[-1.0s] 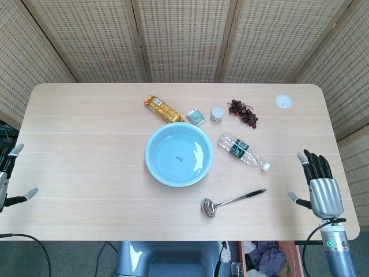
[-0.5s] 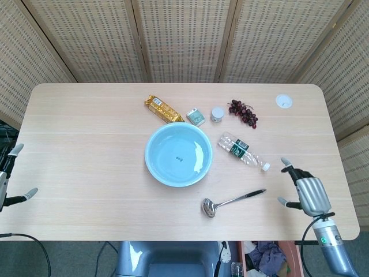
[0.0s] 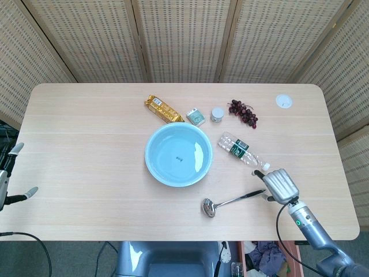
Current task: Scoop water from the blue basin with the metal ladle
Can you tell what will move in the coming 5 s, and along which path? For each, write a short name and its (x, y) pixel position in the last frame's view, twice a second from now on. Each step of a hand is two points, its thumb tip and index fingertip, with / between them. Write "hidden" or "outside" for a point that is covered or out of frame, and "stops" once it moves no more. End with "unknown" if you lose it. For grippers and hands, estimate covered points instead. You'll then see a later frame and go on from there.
metal ladle with black handle: (231, 201) (231, 201) (231, 201) (231, 201) (231, 201) (234, 205) (242, 204) (250, 202) (243, 189) (223, 161) (193, 139)
left robot hand: (37, 188)/(23, 144) (41, 188)/(28, 144) (41, 188)/(29, 144) (41, 188)/(29, 144) (40, 188)/(28, 144) (40, 188)/(28, 145) (39, 189)/(27, 145) (39, 189)/(27, 145) (40, 189)/(28, 145) (41, 187)/(30, 143) (42, 184)/(31, 140)
right robot hand: (263, 196)/(253, 174) (253, 199)/(242, 187) (251, 199)/(243, 189) (250, 198)/(242, 190) (249, 196)/(243, 189) (252, 196)/(246, 189) (260, 195)/(257, 190) (270, 193)/(269, 190) (265, 180)/(263, 175) (246, 151)/(243, 146) (211, 132)/(210, 126)

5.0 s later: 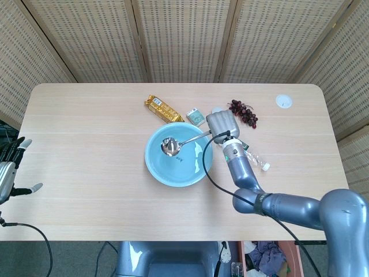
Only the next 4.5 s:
metal ladle with black handle: (193, 139) (193, 138) (194, 136) (196, 139) (197, 144) (195, 155) (197, 159) (200, 155) (194, 149) (193, 141)
right robot hand: (211, 132)/(210, 126) (207, 133)/(205, 126) (206, 132)/(201, 127) (205, 133)/(201, 127) (204, 138)/(199, 134) (202, 149)/(198, 144) (207, 154)/(204, 147) (210, 150)/(208, 143) (209, 145)/(206, 138) (208, 137)/(206, 130)

